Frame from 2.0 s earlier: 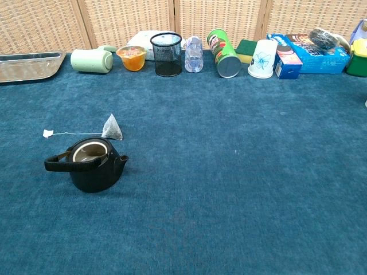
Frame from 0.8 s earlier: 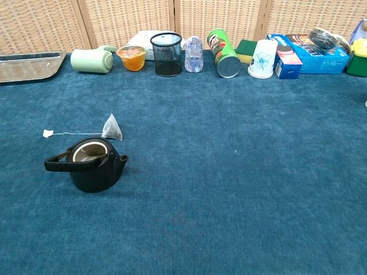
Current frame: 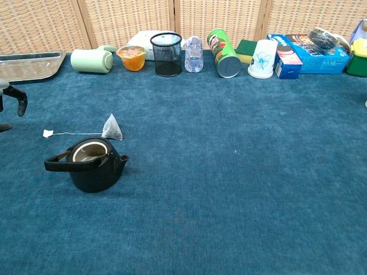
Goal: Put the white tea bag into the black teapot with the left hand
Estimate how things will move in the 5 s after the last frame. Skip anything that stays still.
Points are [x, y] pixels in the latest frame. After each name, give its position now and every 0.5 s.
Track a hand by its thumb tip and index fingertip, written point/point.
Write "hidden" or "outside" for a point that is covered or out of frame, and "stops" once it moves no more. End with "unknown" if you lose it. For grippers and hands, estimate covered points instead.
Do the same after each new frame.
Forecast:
white tea bag: [112, 129] [112, 129] [112, 129] [112, 129] [112, 129] [112, 129] [112, 129] [112, 129] [116, 126] [86, 133] [107, 128]
left robot hand: [12, 127]/[21, 116] [29, 130]/[34, 121] [36, 134]/[41, 127] [45, 136]/[49, 129] [49, 136]/[52, 131] [51, 134]/[53, 132] [50, 131]/[52, 129] [50, 113]/[52, 111] [50, 80]/[52, 78] [54, 64]/[55, 62] [56, 52]/[57, 49]

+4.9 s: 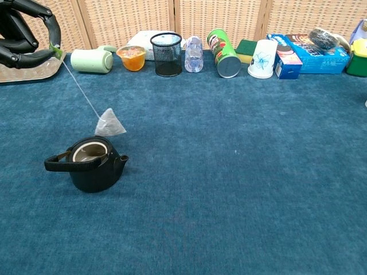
white tea bag: [109, 125] [98, 139] [94, 141] [91, 144] [88, 149] stops
left robot hand: [55, 52]/[56, 49] [57, 51]/[58, 48] [53, 53]/[54, 50] [48, 59]/[49, 56] [46, 81]/[47, 78] [54, 94]/[56, 91] [53, 107]/[55, 104] [29, 119]/[54, 78] [7, 120]/[33, 78] [13, 123]/[31, 110] [48, 128]/[63, 130]

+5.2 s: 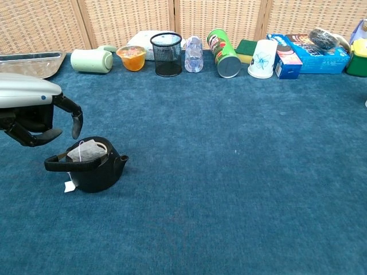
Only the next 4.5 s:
white tea bag: [87, 151] [88, 152] [88, 155] [89, 158] [89, 156] [89, 159] [91, 160] stops
left robot hand: [61, 131]/[75, 138] [68, 143]/[79, 152] [76, 147]/[85, 155] [81, 145]/[90, 154] [88, 143]/[99, 152] [88, 148]/[98, 157] [84, 137]/[95, 147] [49, 102]/[65, 110] outside outside

